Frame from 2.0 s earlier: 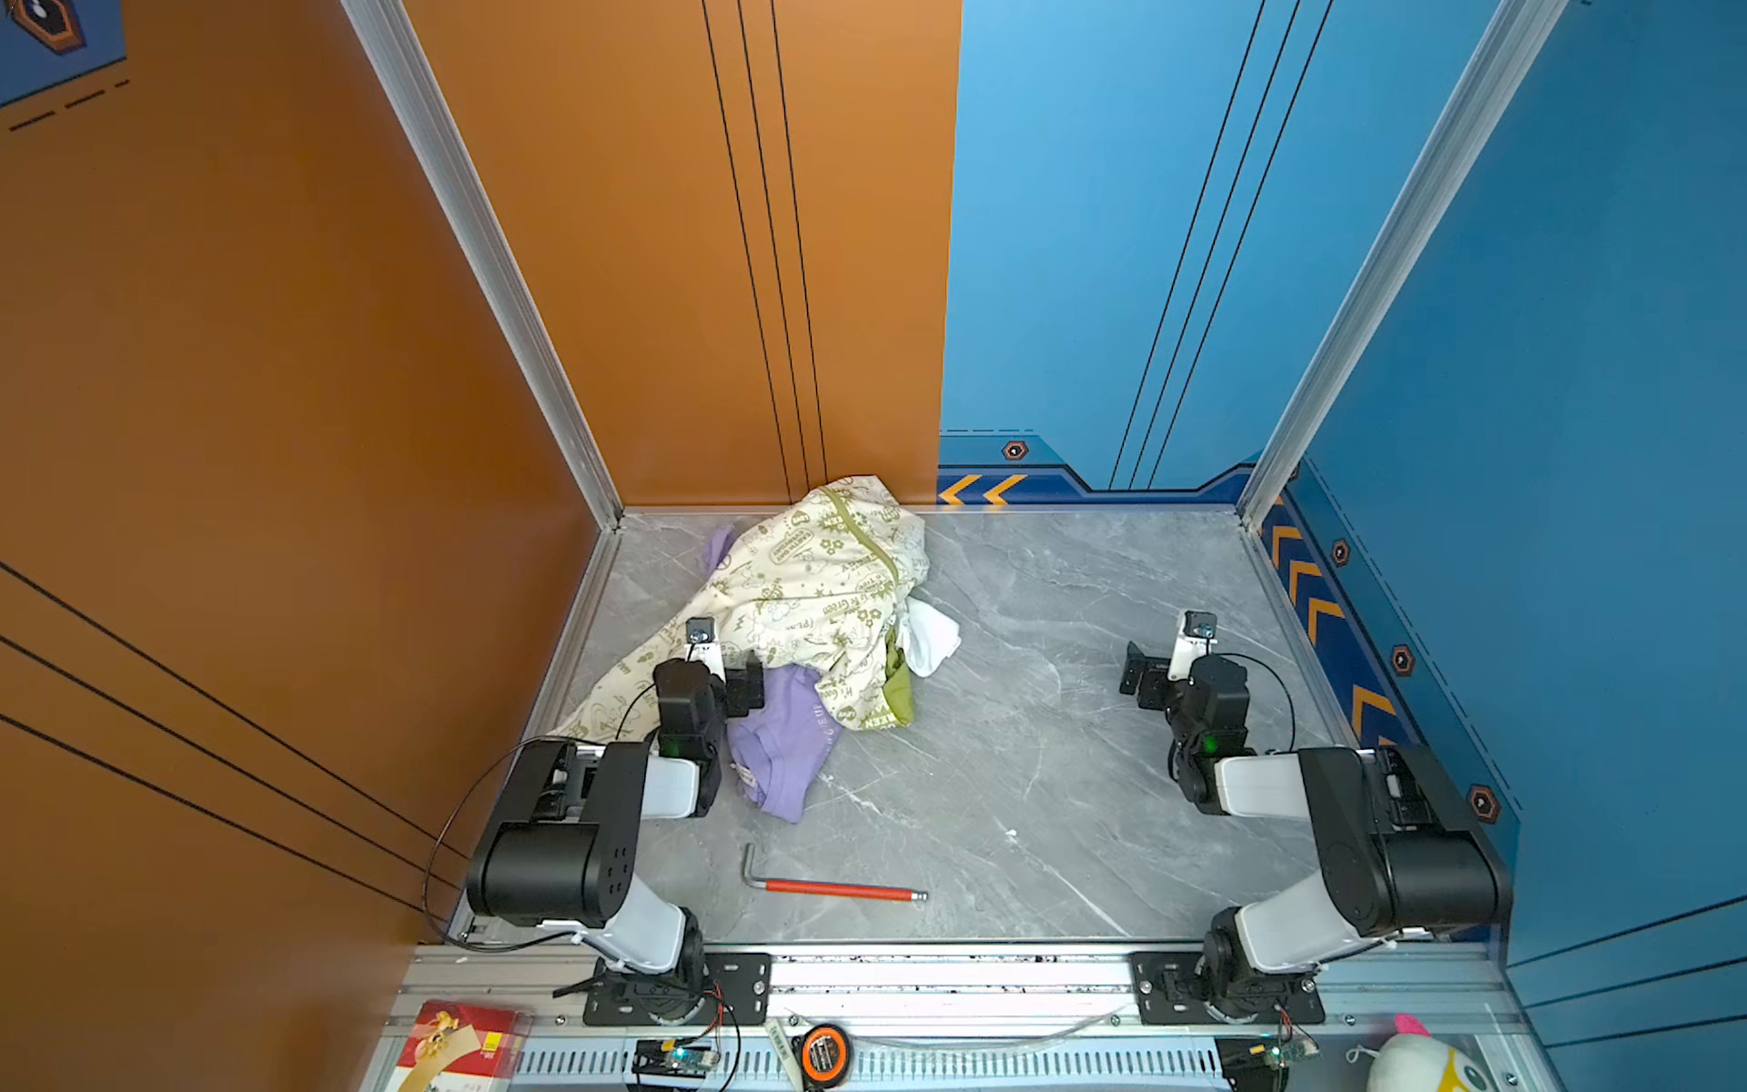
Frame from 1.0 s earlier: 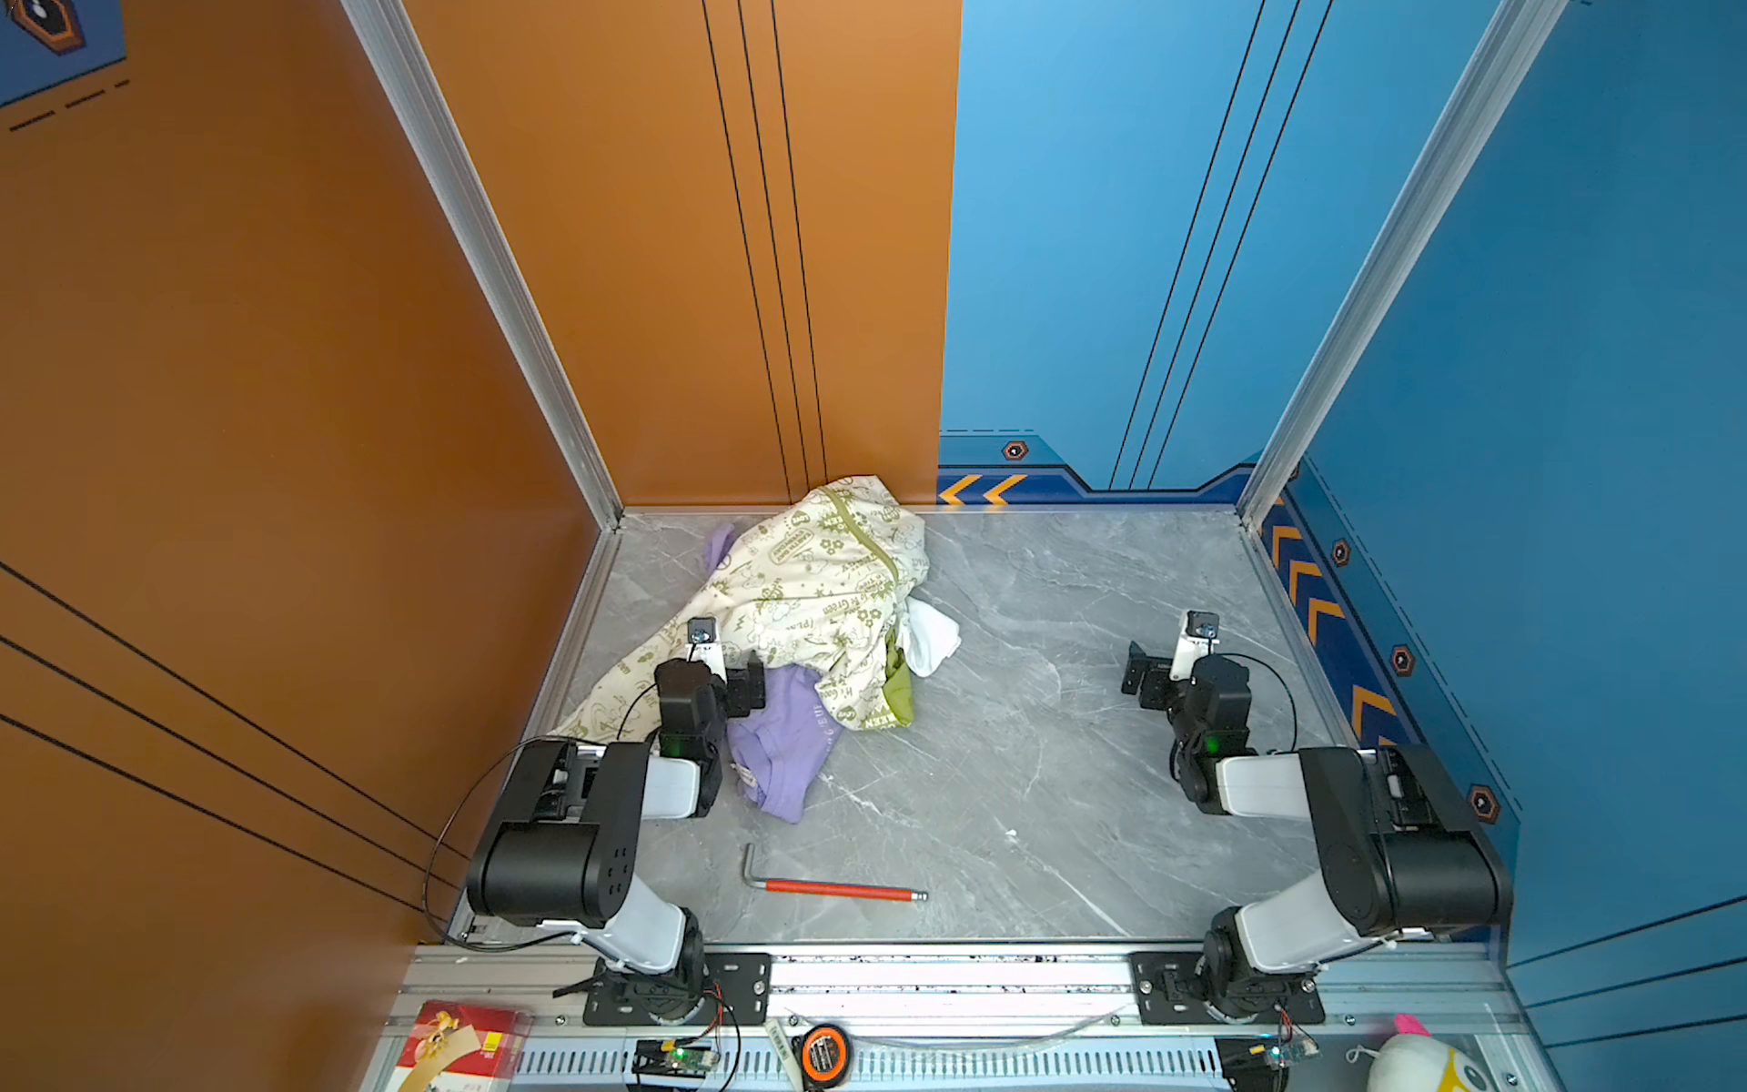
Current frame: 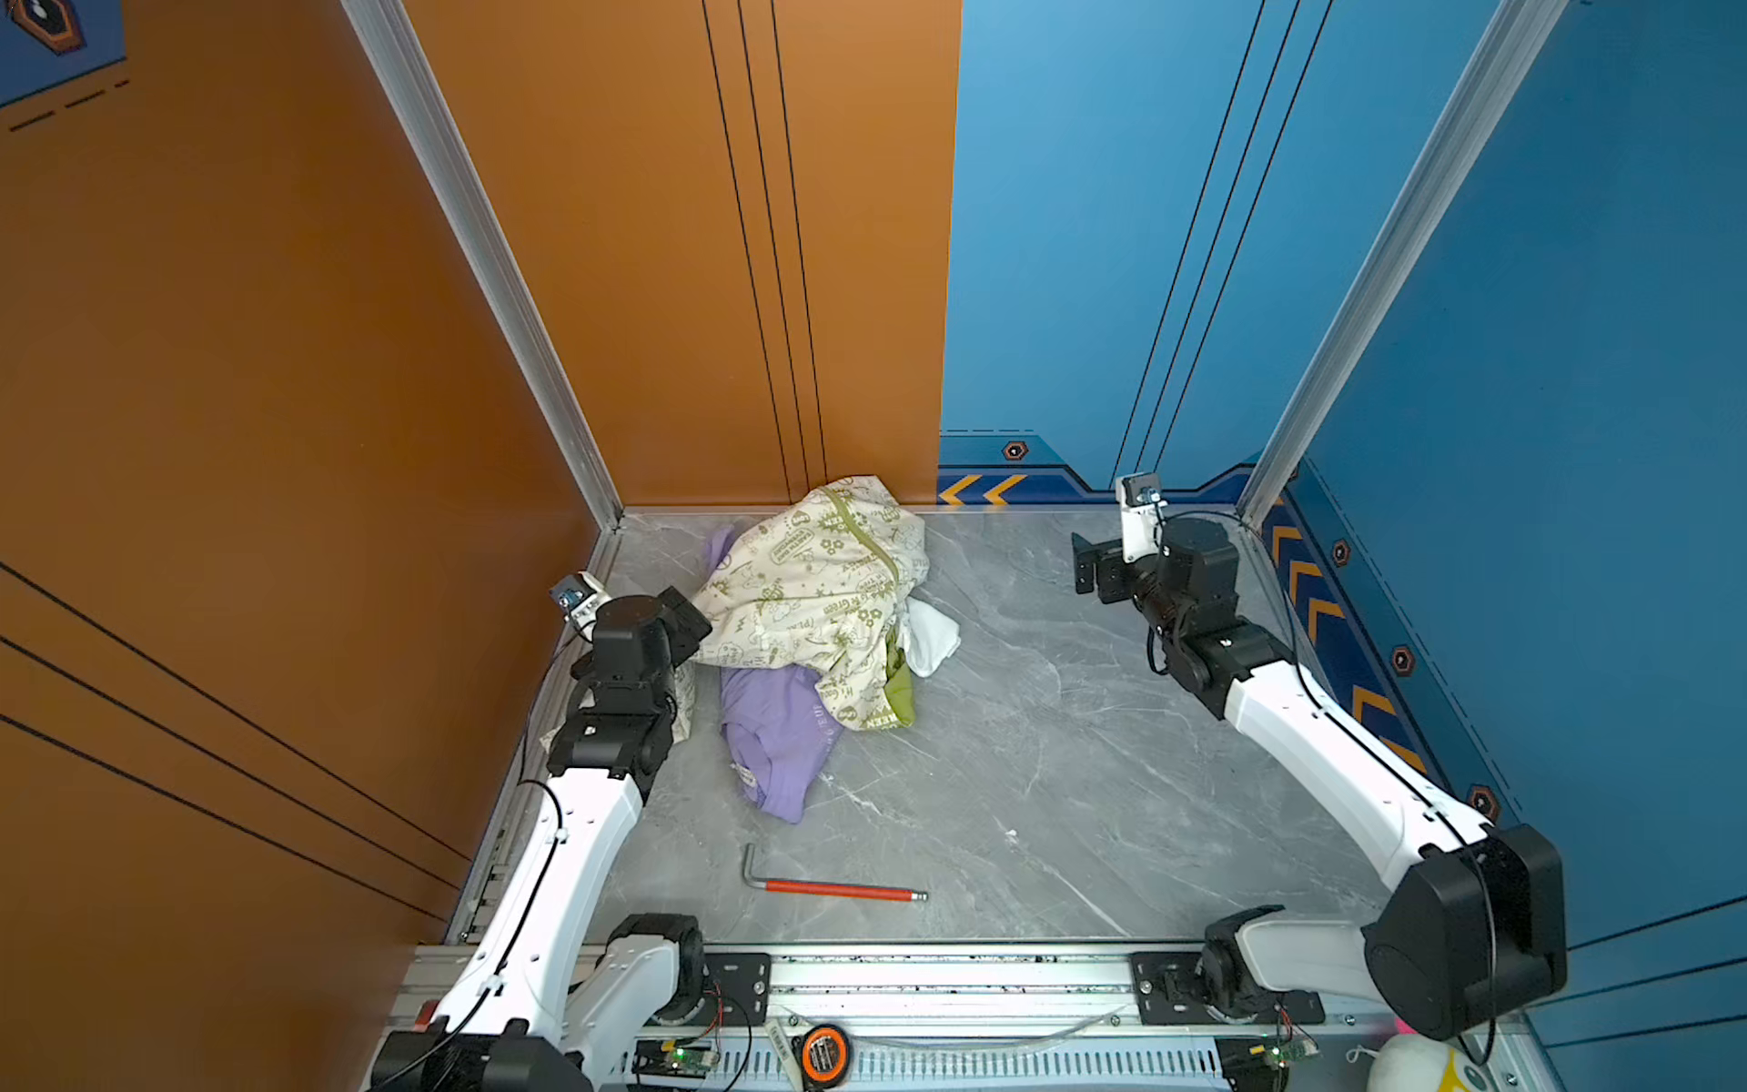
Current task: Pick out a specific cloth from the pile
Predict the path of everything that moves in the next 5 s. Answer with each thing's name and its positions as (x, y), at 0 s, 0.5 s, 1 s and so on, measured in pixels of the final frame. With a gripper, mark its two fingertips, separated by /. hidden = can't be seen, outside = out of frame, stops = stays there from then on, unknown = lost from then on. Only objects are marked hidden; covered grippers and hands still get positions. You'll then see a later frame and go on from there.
purple cloth: (778, 726) (778, 726) (778, 726) (783, 729) (778, 715) (768, 670) (756, 637) (739, 600) (734, 554) (756, 538) (827, 606)
white cloth: (925, 636) (925, 636) (925, 636) hidden hidden hidden hidden hidden hidden hidden (756, 625)
robot's left gripper: (613, 643)/(674, 595) (680, 761)/(720, 713) (728, 785)/(750, 760) (756, 758)/(757, 756) (752, 679)/(754, 678) (749, 580)/(751, 579) (733, 536)/(735, 535) (710, 459)/(712, 458) (717, 368)/(719, 367) (724, 250)/(725, 249) (900, 422)/(901, 421)
robot's right gripper: (1075, 538)/(1148, 521) (988, 598)/(1050, 563) (928, 651)/(983, 609) (902, 675)/(955, 628) (892, 677)/(941, 629) (892, 676)/(942, 626) (891, 675)/(940, 625) (888, 671)/(937, 621) (887, 663)/(938, 613) (901, 639)/(954, 592) (975, 566)/(1045, 537)

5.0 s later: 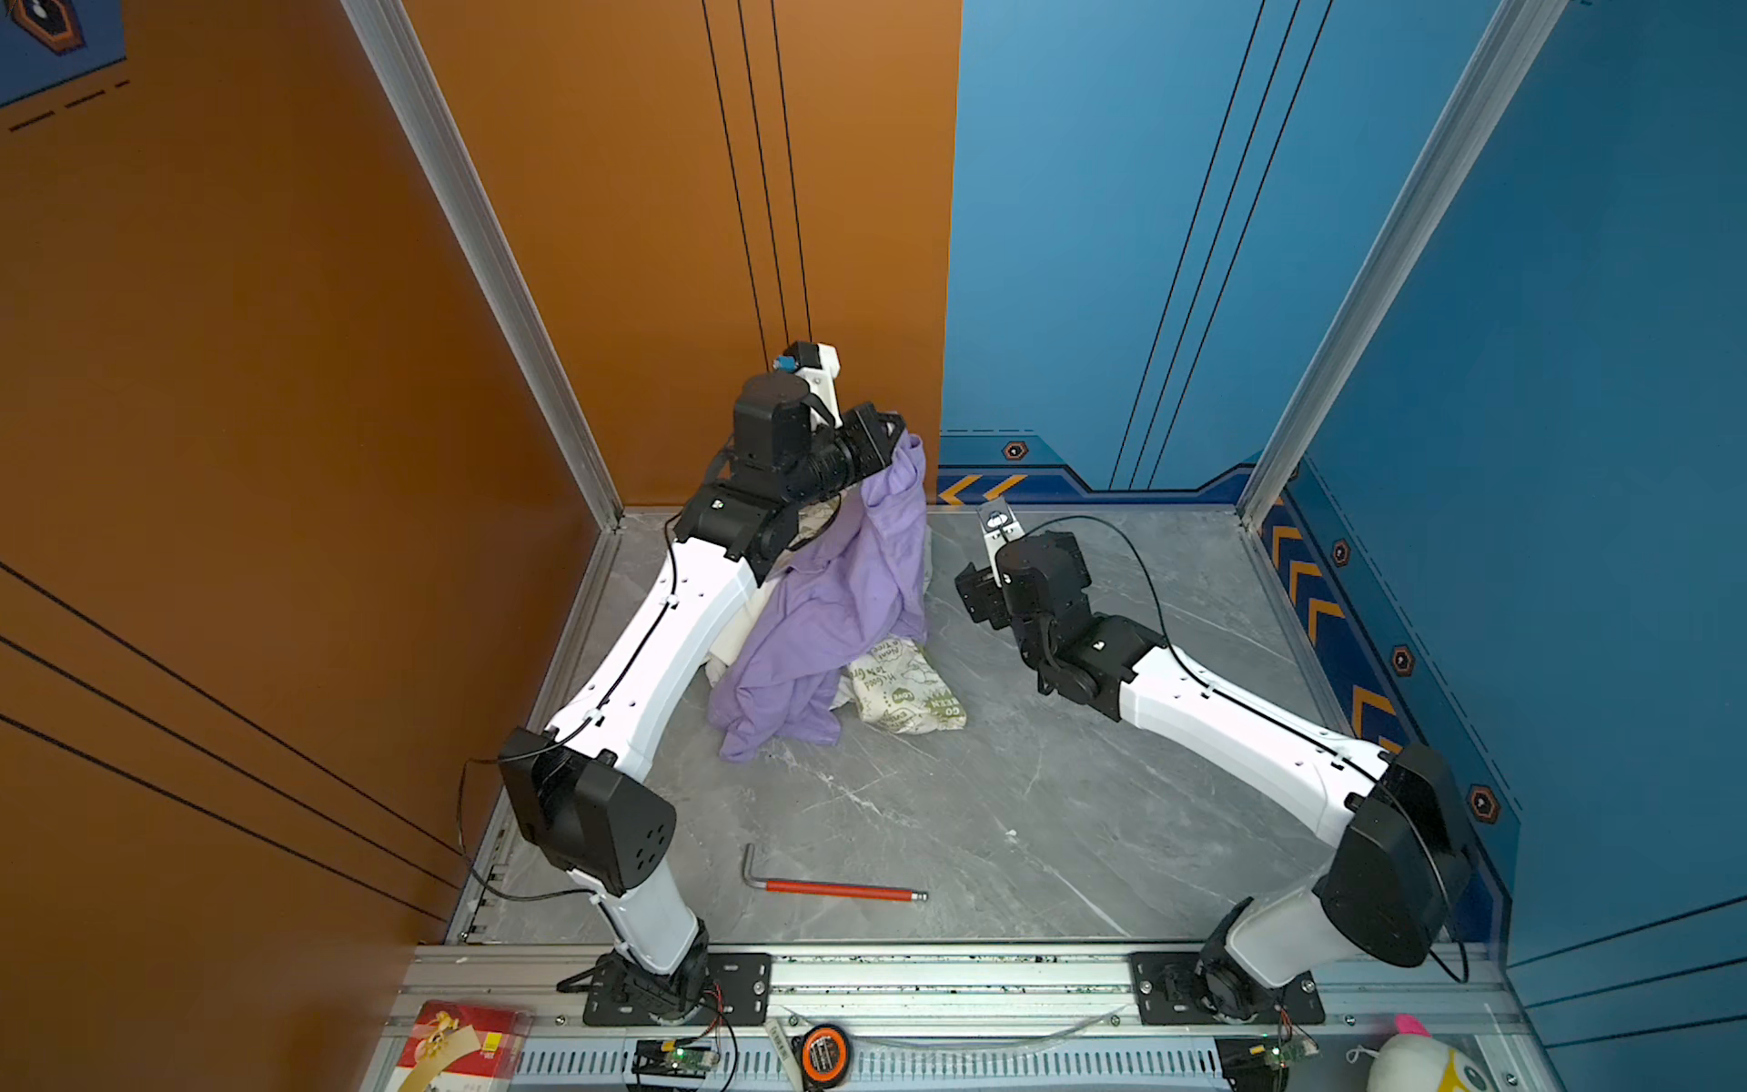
purple cloth: (827, 606) (843, 647) (843, 647) (843, 647) (843, 647) (847, 633) (893, 580) (969, 509) (1133, 501) (1159, 516) (1157, 487)
robot's left gripper: (900, 422)/(901, 421) (895, 527)/(945, 505) (750, 512)/(819, 481) (713, 531)/(781, 494) (706, 541)/(771, 502) (709, 539)/(773, 498) (718, 533)/(782, 492) (725, 516)/(793, 482) (724, 508)/(794, 477) (733, 509)/(805, 479) (740, 510)/(812, 482)
robot's right gripper: (975, 566)/(1045, 537) (1014, 553)/(1088, 545) (928, 582)/(984, 573) (856, 615)/(894, 608) (874, 620)/(875, 620) (888, 558)/(889, 558) (916, 460)/(917, 460) (1028, 363)/(1029, 363) (1183, 343)/(1184, 344) (1224, 371)/(1225, 371) (1234, 347)/(1235, 347)

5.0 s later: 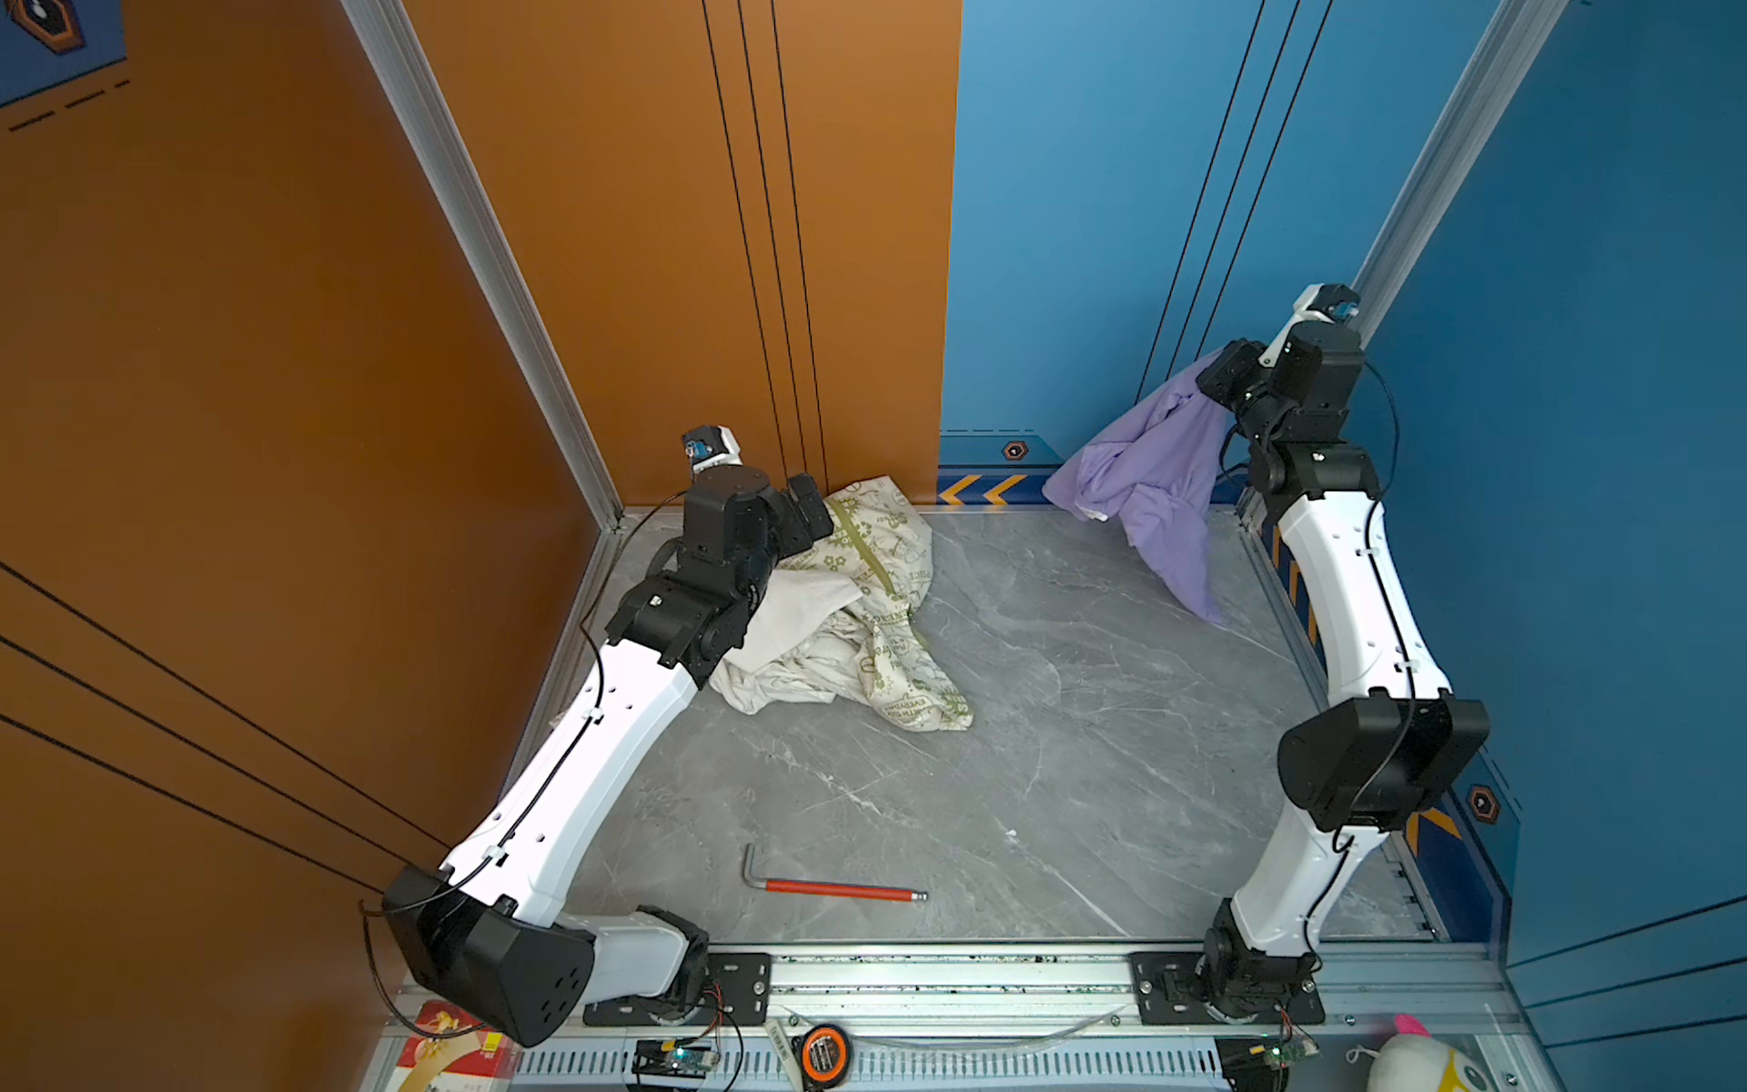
purple cloth: (1157, 480) (1157, 578) (1162, 592) (1165, 600) (1171, 609) stops
robot's left gripper: (740, 510)/(812, 482) (744, 513)/(817, 485) (757, 517)/(829, 490) (767, 519)/(839, 493) (753, 518)/(827, 494) (743, 528)/(818, 504) (723, 544)/(799, 518) (726, 550)/(801, 525) (708, 588)/(783, 568) (685, 646)/(758, 635) (664, 674)/(735, 665)
robot's right gripper: (1231, 346)/(1232, 347) (1245, 530)/(1245, 531) (1253, 675)/(1254, 676) (1219, 717)/(1254, 739) (1247, 619)/(1303, 667) (1128, 542)/(1188, 566) (1097, 623)/(1152, 650) (1104, 615)/(1157, 648) (1166, 530)/(1223, 567) (1189, 621)/(1255, 653) (1176, 652)/(1243, 676)

